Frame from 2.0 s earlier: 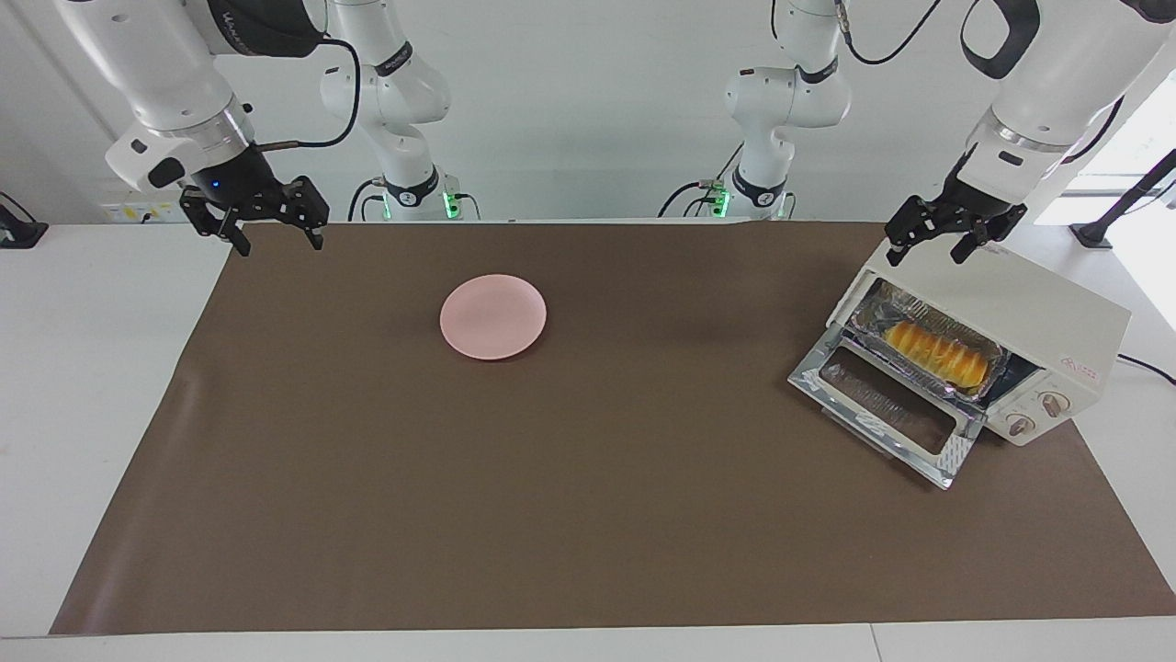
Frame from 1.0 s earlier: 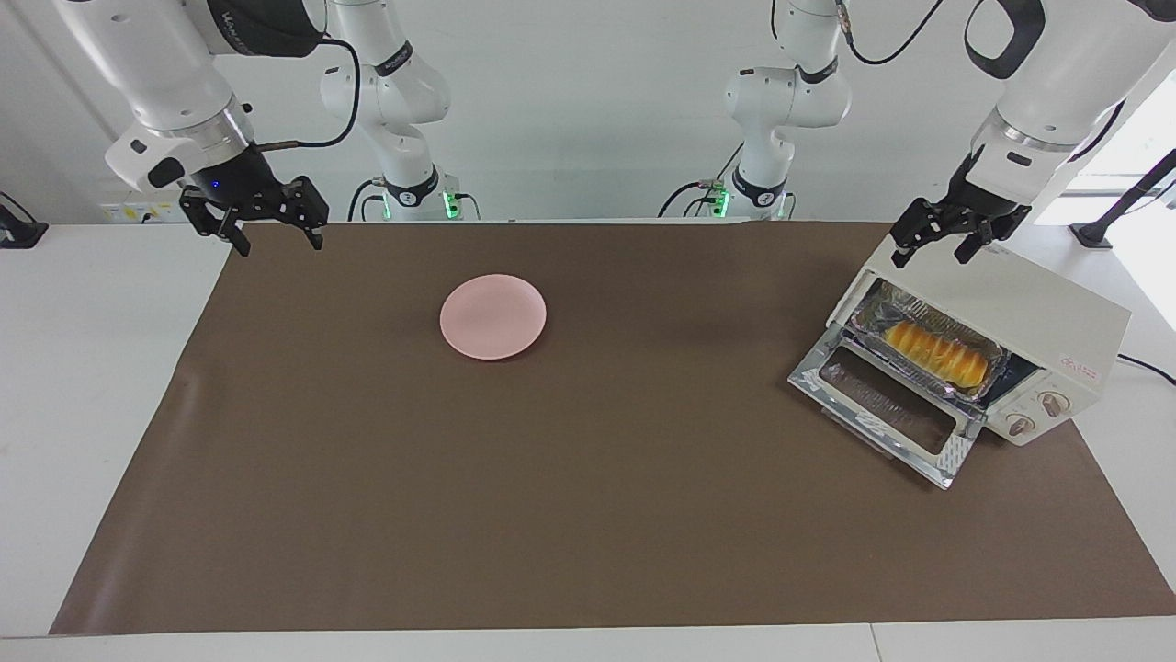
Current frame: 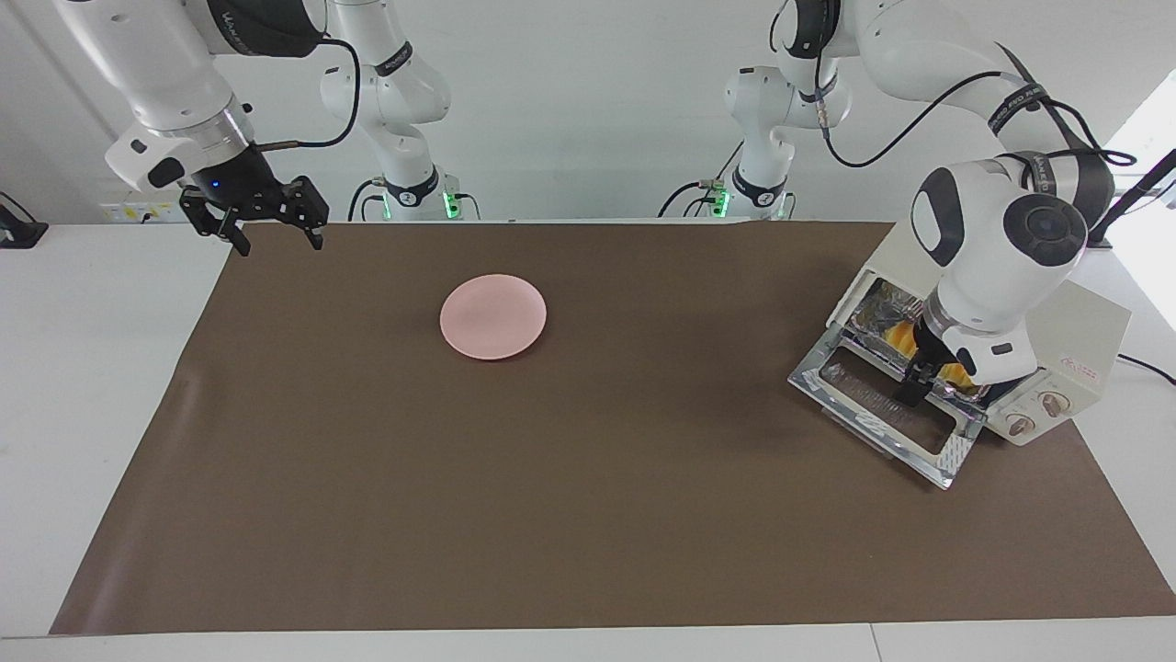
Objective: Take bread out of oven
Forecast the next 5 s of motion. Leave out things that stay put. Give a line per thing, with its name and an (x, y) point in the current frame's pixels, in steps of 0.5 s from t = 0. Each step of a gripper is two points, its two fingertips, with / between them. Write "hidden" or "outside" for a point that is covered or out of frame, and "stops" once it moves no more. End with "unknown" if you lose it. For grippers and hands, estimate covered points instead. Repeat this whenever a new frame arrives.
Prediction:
foil tray: (924, 348) (924, 348) (924, 348) (923, 349) (921, 351) (925, 359) (868, 382) (729, 393) (655, 387) (638, 390) (638, 390)
yellow ridged bread loaf: (937, 355) (937, 355) (937, 355) (937, 357) (938, 360) (945, 368) (880, 394) (723, 407) (649, 401) (634, 405) (634, 405)
robot's left gripper: (904, 398)/(925, 351) (895, 392)/(911, 346) (882, 391)/(897, 347) (879, 396)/(893, 354) (882, 386)/(890, 362) (897, 375)/(898, 375) (831, 408)/(831, 407) (670, 382)/(671, 382) (612, 375)/(612, 375) (602, 385)/(629, 383) (707, 379)/(762, 364)
robot's right gripper: (249, 250)/(317, 245) (254, 250)/(321, 244) (255, 250)/(322, 244) (255, 250)/(322, 244) (255, 250)/(322, 244) (257, 247)/(324, 241) (258, 247)/(325, 240) (258, 247)/(325, 240) (253, 247)/(320, 241) (253, 246)/(320, 240) (297, 248)/(362, 245)

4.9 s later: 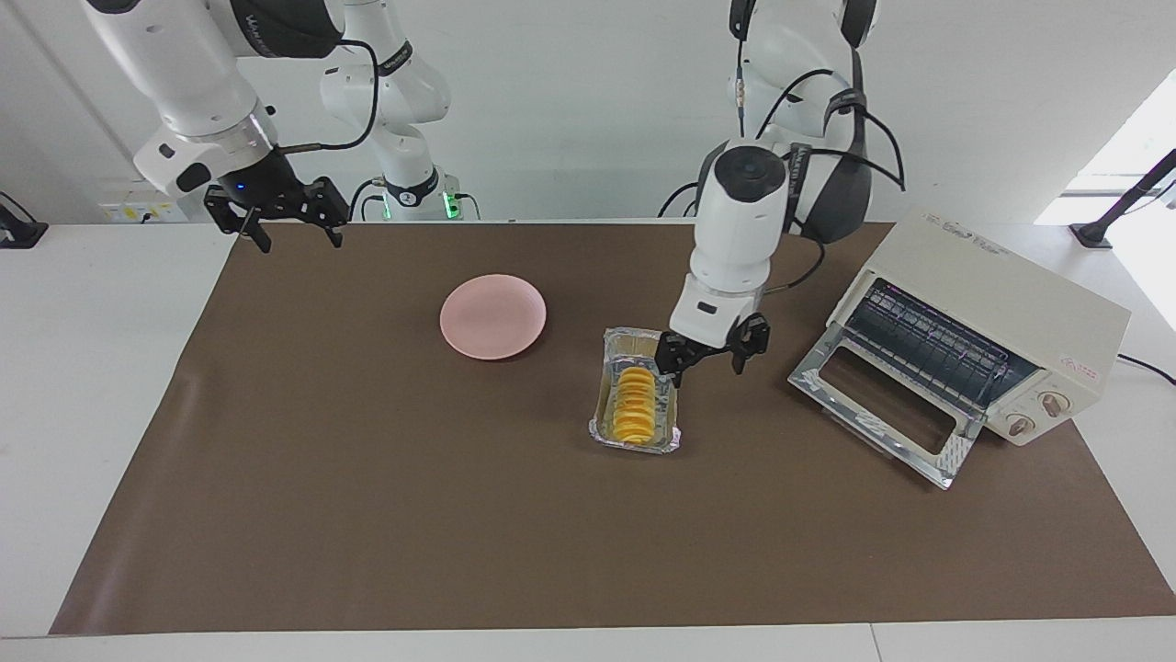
foil tray: (638, 390) (638, 390) (638, 390) (638, 390) (638, 390) (638, 390) (636, 390) (628, 392) (596, 400) (503, 431) (451, 454)
yellow ridged bread loaf: (634, 405) (634, 405) (634, 405) (634, 405) (634, 405) (634, 405) (633, 405) (623, 407) (590, 415) (500, 448) (451, 471)
robot's left gripper: (674, 386)/(730, 374) (813, 355)/(867, 336) (900, 318)/(952, 298) (915, 293)/(965, 275) (895, 258)/(948, 245) stops
robot's right gripper: (268, 247)/(334, 242) (395, 263)/(457, 264) (492, 321)/(548, 326) (557, 343)/(607, 352) (563, 374)/(612, 386) (563, 381)/(612, 391) (577, 393)/(613, 398) (595, 398)/(596, 398) (565, 398)/(566, 398) (443, 444)/(444, 444) (411, 470)/(412, 470)

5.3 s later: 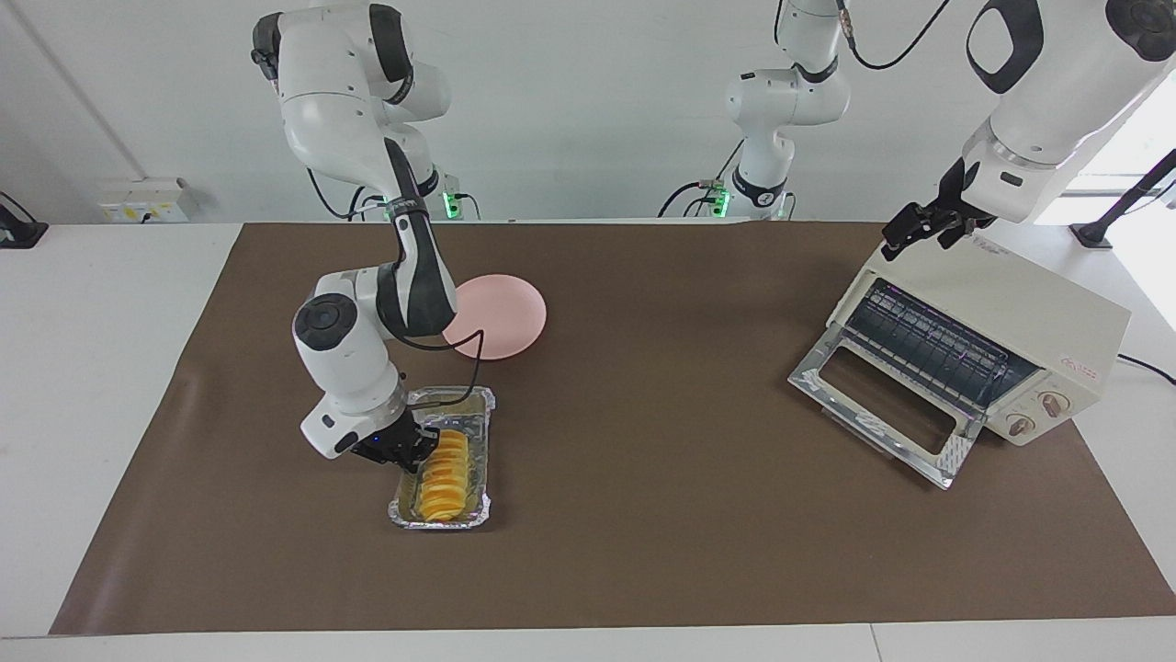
yellow ridged bread loaf: (443, 474) (443, 474) (443, 474) (443, 475) (443, 476) (439, 469) (442, 411) (467, 347) (486, 324) stops
robot's right gripper: (408, 468)/(414, 468) (384, 447)/(432, 443) (402, 454)/(458, 448) (419, 466)/(471, 462) (438, 470)/(448, 469) (437, 461)/(442, 461) (433, 408)/(438, 408) (469, 318)/(474, 318) (482, 312)/(487, 312) (485, 318)/(490, 317) (472, 317)/(504, 315)

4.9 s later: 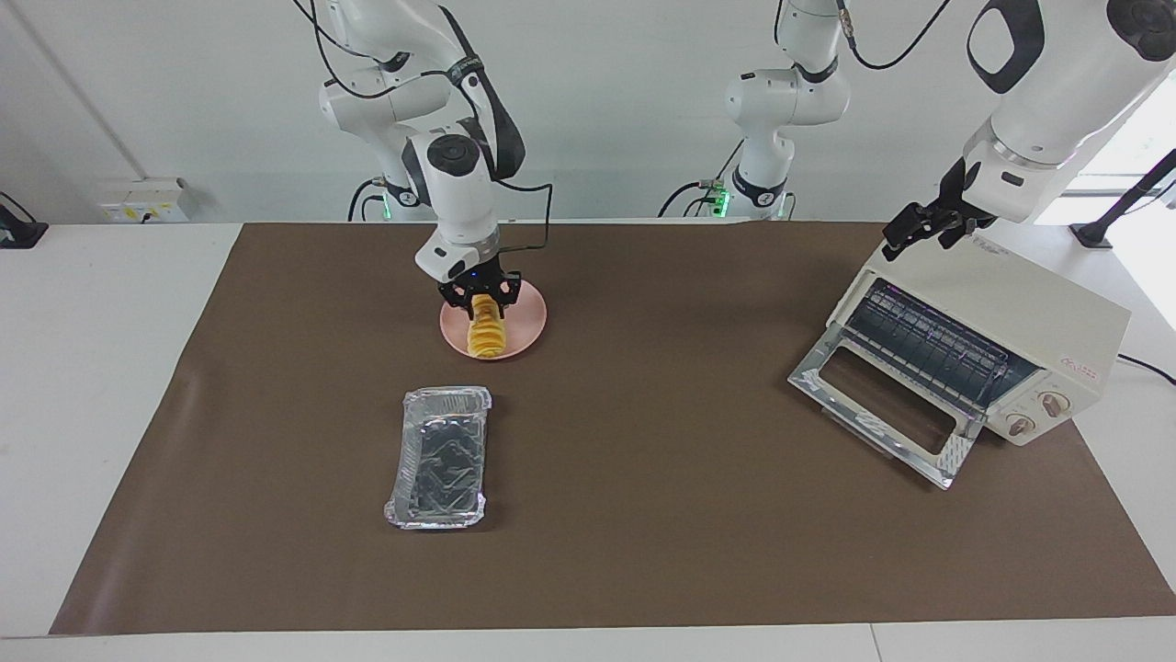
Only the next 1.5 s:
robot's right gripper: (474, 318)/(501, 316) (444, 302)/(498, 299) (318, 265)/(381, 254) (279, 212)/(346, 204)

